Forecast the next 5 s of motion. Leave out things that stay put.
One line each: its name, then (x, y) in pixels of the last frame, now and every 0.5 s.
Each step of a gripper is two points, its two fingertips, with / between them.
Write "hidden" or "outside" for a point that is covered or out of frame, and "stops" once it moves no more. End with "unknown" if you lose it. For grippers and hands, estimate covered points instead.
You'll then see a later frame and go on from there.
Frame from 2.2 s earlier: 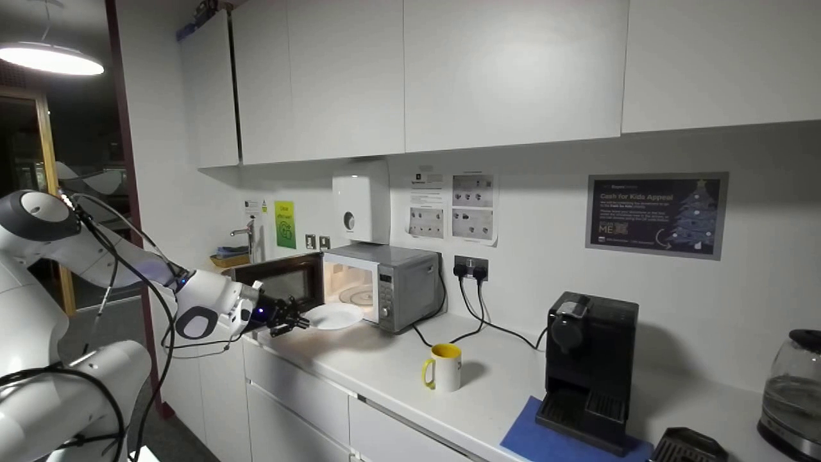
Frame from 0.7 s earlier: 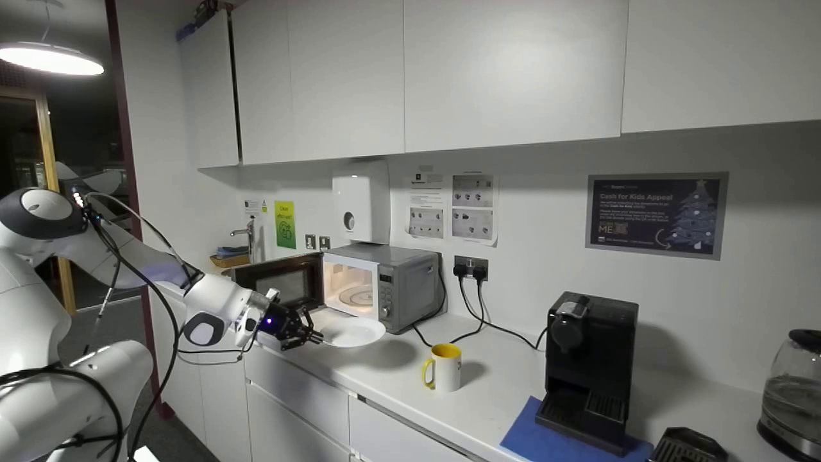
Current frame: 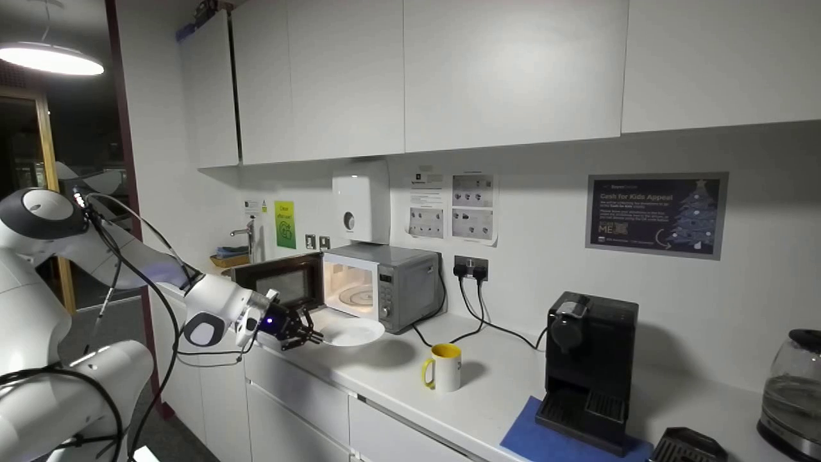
white plate: (350, 332) (349, 333) (355, 336) (363, 340) (370, 345) (376, 349) (380, 352) (384, 354) (387, 357) stops
gripper: (323, 340)/(324, 339) (323, 341)/(323, 340) (327, 343)/(327, 342) (335, 347)/(335, 346) (343, 351)/(344, 350) (348, 354)/(348, 354) (351, 357)/(351, 357) (356, 360)/(356, 359) stops

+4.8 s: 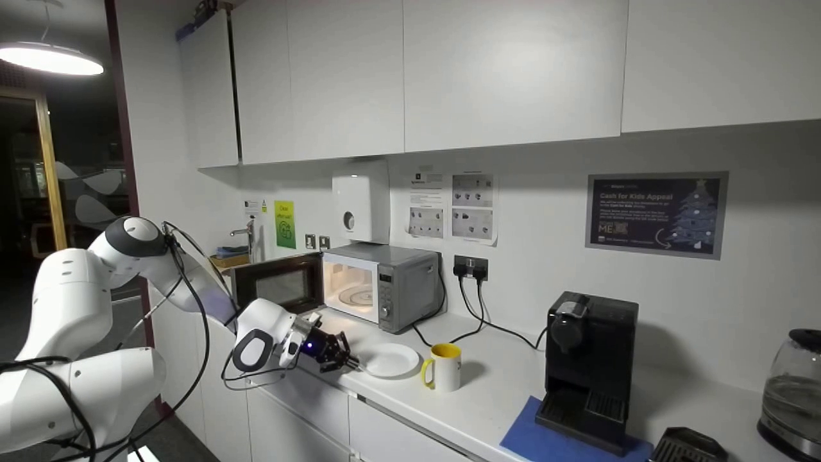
gripper: (359, 365)/(359, 364) (360, 366)/(360, 365) (361, 366)/(361, 365) (362, 366)/(362, 366) (360, 371)/(365, 361) (356, 370)/(369, 347) (348, 358)/(361, 331) (343, 342)/(355, 316) (341, 338)/(353, 311) (339, 328)/(351, 301) (329, 325)/(344, 300)

